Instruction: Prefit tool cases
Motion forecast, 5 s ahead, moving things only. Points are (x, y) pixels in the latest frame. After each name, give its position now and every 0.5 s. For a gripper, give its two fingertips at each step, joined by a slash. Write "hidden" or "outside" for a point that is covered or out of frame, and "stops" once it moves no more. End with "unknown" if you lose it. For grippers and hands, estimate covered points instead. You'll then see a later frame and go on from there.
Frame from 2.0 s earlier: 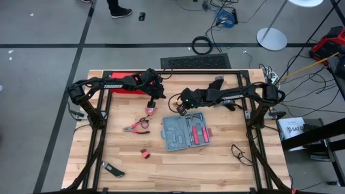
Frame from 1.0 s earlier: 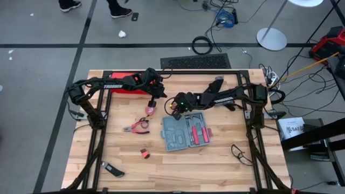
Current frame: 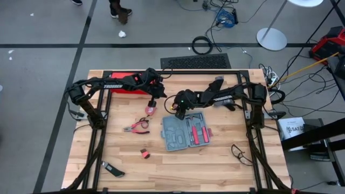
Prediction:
robot's right gripper: (175, 109)/(178, 104) (177, 110)/(179, 108) (179, 103)/(180, 101) (196, 119)/(196, 117) (205, 129)/(204, 126) (202, 126)/(200, 124) (205, 123)/(201, 117) (200, 122)/(200, 122) (202, 123)/(202, 123) (198, 120)/(198, 120) (194, 116)/(194, 116)

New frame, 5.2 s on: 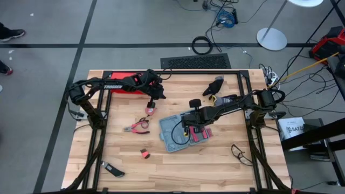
grey tool case: (184, 131) (183, 133) (183, 134) (183, 135) (183, 135) (181, 135) (179, 135) (177, 135) (176, 135) (174, 135) (172, 134)
pink-handled hammer: (192, 128) (192, 131) (192, 133) (192, 134) (192, 135) (190, 136) (188, 136) (186, 136) (185, 136) (183, 137) (181, 137)
pink-handled screwdriver: (203, 127) (202, 131) (202, 133) (202, 135) (202, 136) (200, 138) (198, 139) (195, 141) (194, 141) (192, 142) (190, 143)
robot's left gripper: (166, 99)/(166, 99) (166, 99)/(166, 99) (171, 101)/(171, 101) (180, 115)/(180, 115) (183, 119)/(183, 119) stops
robot's right gripper: (193, 114)/(193, 114) (193, 119)/(193, 119) (194, 124)/(194, 124) (196, 124)/(196, 124) (195, 126)/(195, 126) (195, 123)/(195, 123) (193, 127)/(193, 127) (192, 128)/(192, 128) (189, 127)/(189, 127) (190, 129)/(190, 129) (187, 130)/(187, 130)

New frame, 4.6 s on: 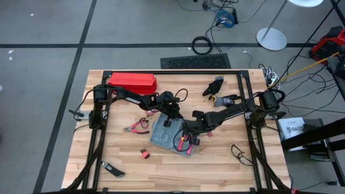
grey tool case: (174, 135) (172, 134) (168, 134) (169, 134) (169, 138) (169, 141) (174, 140) (181, 135) stops
pink-handled hammer: (183, 137) (181, 137) (175, 138) (176, 138) (177, 142) (177, 144) (183, 143) (189, 136) stops
pink-handled screwdriver: (192, 142) (189, 143) (182, 146) (183, 146) (185, 149) (185, 151) (191, 149) (198, 141) hidden hidden (199, 140)
small tape roll: (144, 124) (144, 124) (139, 120) stops
robot's left gripper: (183, 119)/(183, 119) (183, 119)/(183, 119) (183, 118)/(183, 118) (183, 118)/(183, 118) (179, 123)/(179, 123) (166, 133)/(166, 133) (177, 135)/(177, 135) (182, 127)/(182, 127) stops
robot's right gripper: (191, 130)/(191, 130) (186, 129)/(186, 129) (187, 134)/(187, 134) (187, 129)/(187, 129) (187, 134)/(187, 134) (188, 139)/(188, 139) (188, 141)/(188, 141) (189, 131)/(189, 131) (195, 129)/(195, 129) (199, 131)/(199, 131) (196, 134)/(196, 134)

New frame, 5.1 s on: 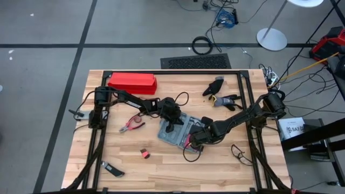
robot's left gripper: (182, 125)/(182, 125) (183, 125)/(183, 125) (183, 125)/(183, 125) (183, 125)/(183, 125) (183, 125)/(183, 125) (183, 125)/(183, 125) (183, 125)/(183, 125) (183, 125)/(183, 125) (183, 124)/(183, 124) (183, 122)/(183, 122) (184, 116)/(184, 116)
robot's right gripper: (196, 134)/(196, 134) (192, 127)/(192, 127) (195, 130)/(195, 130) (199, 129)/(199, 129) (197, 129)/(197, 129) (197, 130)/(197, 129) (197, 132)/(197, 132) (197, 132)/(197, 132) (196, 132)/(196, 132) (214, 124)/(214, 124) (208, 138)/(209, 138)

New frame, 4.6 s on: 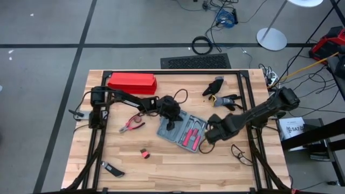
grey tool case: (181, 130) (181, 130) (181, 130) (181, 130) (181, 130) (181, 130) (181, 130) (182, 124) (183, 118) (182, 119) (182, 122)
pink-handled hammer: (190, 132) (190, 132) (190, 132) (190, 132) (190, 132) (190, 132) (190, 132) (191, 125) (192, 118) (191, 119) (191, 122)
pink-handled screwdriver: (198, 138) (198, 138) (198, 138) (198, 138) (198, 138) (198, 138) (198, 138) (200, 131) (201, 123) stops
pink bit holder: hidden hidden hidden hidden hidden hidden hidden hidden (211, 131) hidden (202, 126)
robot's left gripper: (183, 120)/(183, 120) (184, 116)/(184, 116) (181, 116)/(181, 116) (180, 118)/(180, 118) (180, 118)/(180, 118) (181, 117)/(181, 117) (178, 119)/(178, 119) (190, 126)/(190, 126) (192, 108)/(192, 108) (186, 107)/(186, 107) (164, 114)/(164, 114)
robot's right gripper: (217, 128)/(217, 128) (208, 137)/(209, 136) (207, 133)/(212, 129) (206, 132)/(212, 129) (208, 135)/(213, 132) (209, 133)/(211, 132) (213, 132)/(215, 131) (216, 137)/(218, 136) (215, 136)/(217, 135) (205, 126)/(207, 125) (205, 126)/(207, 125)

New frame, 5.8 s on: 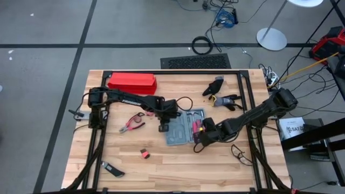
robot's left gripper: (169, 122)/(169, 122) (172, 121)/(172, 121) (172, 120)/(172, 120) (172, 120)/(172, 120) (173, 120)/(173, 120) (173, 120)/(173, 120) (173, 120)/(173, 120) (173, 120)/(173, 120) (173, 120)/(173, 120) (175, 113)/(175, 113) (161, 78)/(161, 78)
robot's right gripper: (199, 135)/(201, 135) (202, 136)/(205, 136) (201, 135)/(204, 134) (201, 136)/(203, 135) (200, 135)/(206, 134) (204, 138)/(206, 137) (203, 137)/(203, 137) (202, 138)/(202, 138) (203, 134)/(203, 134) (211, 109)/(211, 109) (200, 85)/(200, 85)

